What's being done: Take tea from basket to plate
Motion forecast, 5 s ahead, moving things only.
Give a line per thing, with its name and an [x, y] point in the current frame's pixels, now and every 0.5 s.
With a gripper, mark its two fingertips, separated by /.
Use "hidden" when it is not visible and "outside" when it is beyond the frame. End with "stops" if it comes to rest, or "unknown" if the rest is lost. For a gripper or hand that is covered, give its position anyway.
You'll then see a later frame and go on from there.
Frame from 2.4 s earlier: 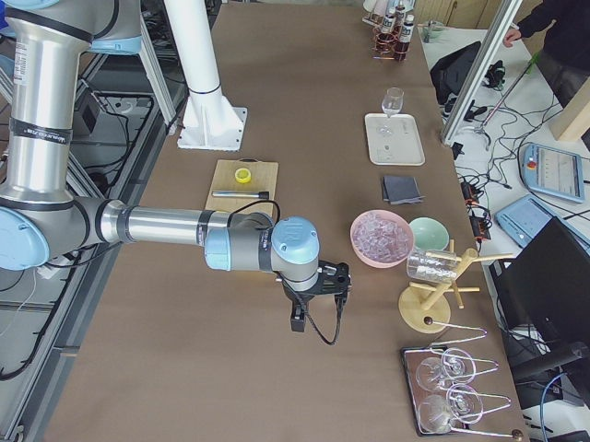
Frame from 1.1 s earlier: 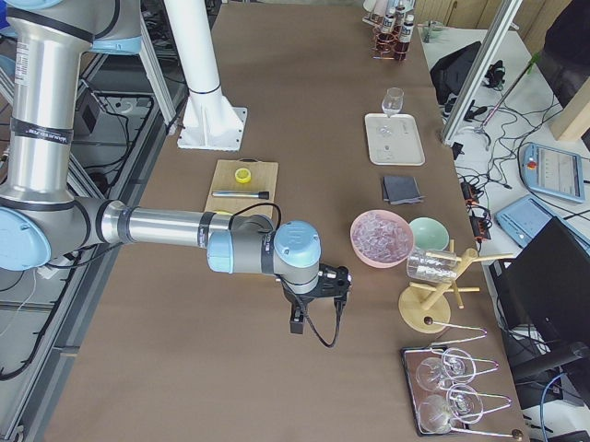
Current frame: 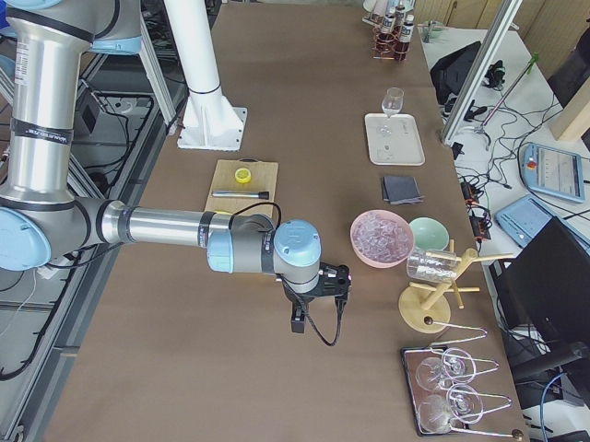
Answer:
robot's right gripper: [305, 292]/[301, 325] [305, 292]/[300, 326] [305, 293]/[301, 326] [305, 292]/[301, 326] [305, 292]/[301, 326] [305, 293]/[301, 326] [303, 298]/[298, 331] [301, 301]/[295, 335] stops

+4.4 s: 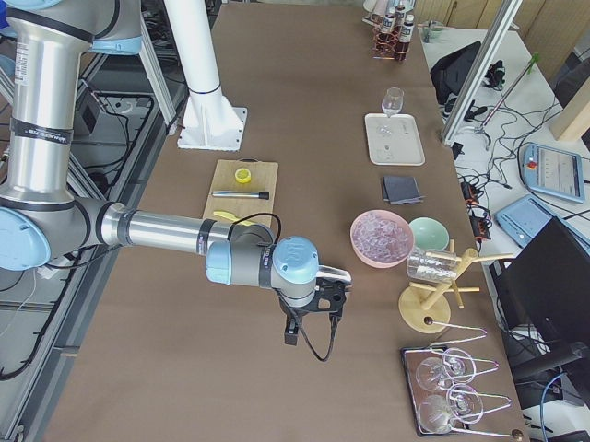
copper wire bottle basket: [391, 38] [391, 38] [391, 38] [391, 38] [391, 38] [389, 34] [383, 31] [364, 36] [348, 44] [338, 59] [327, 74]
tea bottle with white cap: [404, 39] [404, 39] [404, 39] [404, 39] [404, 39] [402, 34] [397, 30] [378, 35] [363, 45] [353, 62] [343, 80]
robot's left gripper: outside outside outside outside outside outside outside outside outside [346, 9]/[351, 8] [337, 26]/[342, 25]
robot's right gripper: [300, 302]/[294, 336] [300, 302]/[294, 336] [300, 302]/[294, 336] [300, 303]/[294, 337] [301, 302]/[295, 336] [301, 301]/[295, 335] [302, 301]/[296, 335] [301, 301]/[296, 334] [302, 300]/[296, 334] [304, 297]/[299, 330] [312, 284]/[312, 318]

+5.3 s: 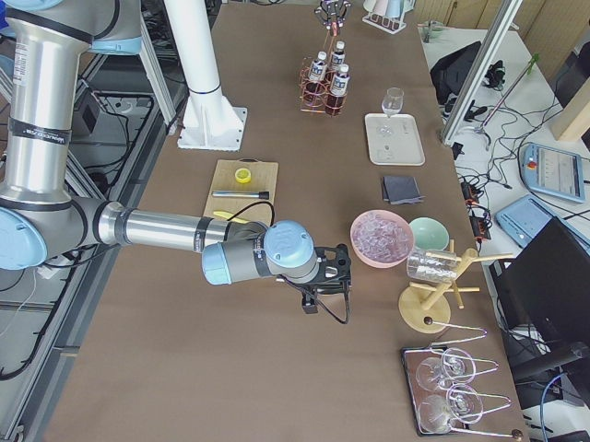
copper wire bottle basket: [322, 82] [316, 95] [310, 107] [312, 111] [314, 115] stops
tea bottle with white cap: [337, 90] [332, 103] [326, 116] [327, 120] [329, 123] [330, 125] hidden hidden hidden hidden hidden
robot's left gripper: [332, 37]/[337, 35] [327, 47]/[333, 46] [322, 60]/[327, 59] [319, 69]/[324, 68] [317, 74]/[322, 73] stops
robot's right gripper: [313, 271]/[315, 305] [315, 249]/[323, 281] [338, 211]/[353, 237] [344, 180]/[367, 195] [351, 157]/[377, 166] [346, 135]/[371, 140] [345, 111]/[369, 116] [331, 98]/[355, 104] [321, 95]/[343, 102] [323, 99]/[344, 105] [324, 101]/[343, 106]

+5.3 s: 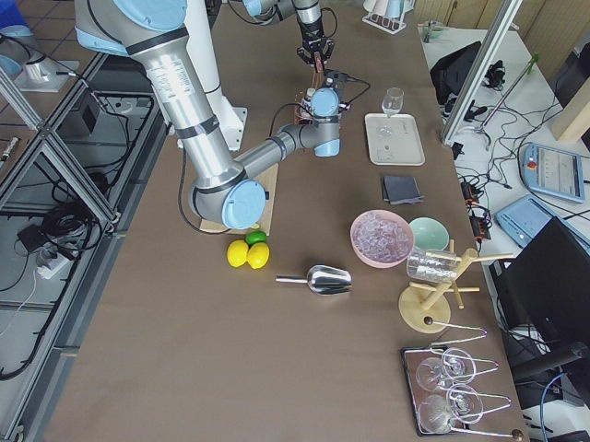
copper wire bottle basket: [315, 117] [316, 117] [317, 117] [317, 117] [317, 117] [317, 117] [322, 107] [328, 94] [334, 81] [346, 61] [360, 47]
tea bottle with white cap: hidden hidden hidden hidden hidden [388, 110] [390, 116] [393, 122] [396, 129] [394, 132] [393, 134]
robot's left gripper: [316, 74]/[322, 73] [316, 74]/[322, 73] [316, 74]/[322, 73] [316, 75]/[322, 73] [316, 75]/[321, 73] [316, 75]/[321, 73] [316, 74]/[321, 73] [319, 62]/[325, 61] [332, 38]/[337, 37] [347, 20]/[353, 20] outside
robot's right gripper: [326, 101]/[342, 106] [330, 102]/[338, 104] [333, 96]/[341, 98] [340, 77]/[349, 80] [359, 55]/[367, 58] [382, 72]/[391, 74] [402, 95]/[410, 98] [401, 100]/[409, 103] [399, 105]/[406, 108] [397, 107]/[404, 110] [394, 108]/[401, 112]

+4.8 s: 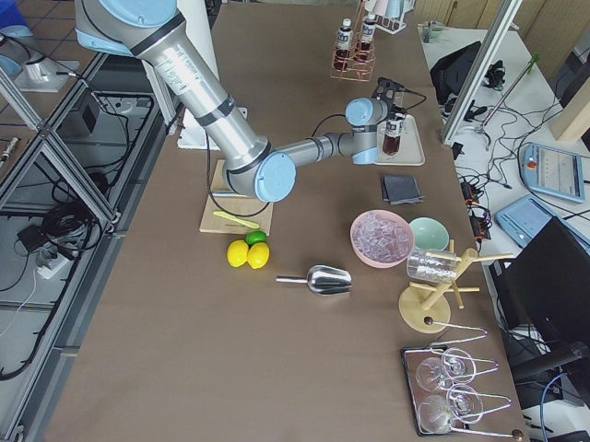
copper wire bottle basket: [353, 51] [366, 43] [380, 36] [388, 32] stops
robot's left gripper: [359, 7]/[364, 6] outside outside outside outside outside outside outside outside outside outside
robot's right gripper: [395, 108]/[402, 111] [393, 109]/[401, 112] [387, 105]/[405, 114] [387, 109]/[408, 119] [388, 123]/[409, 136] [392, 167]/[415, 182] [370, 205]/[388, 227] [340, 206]/[350, 233] [318, 238]/[319, 268] [316, 275]/[311, 305] [301, 296]/[295, 328]

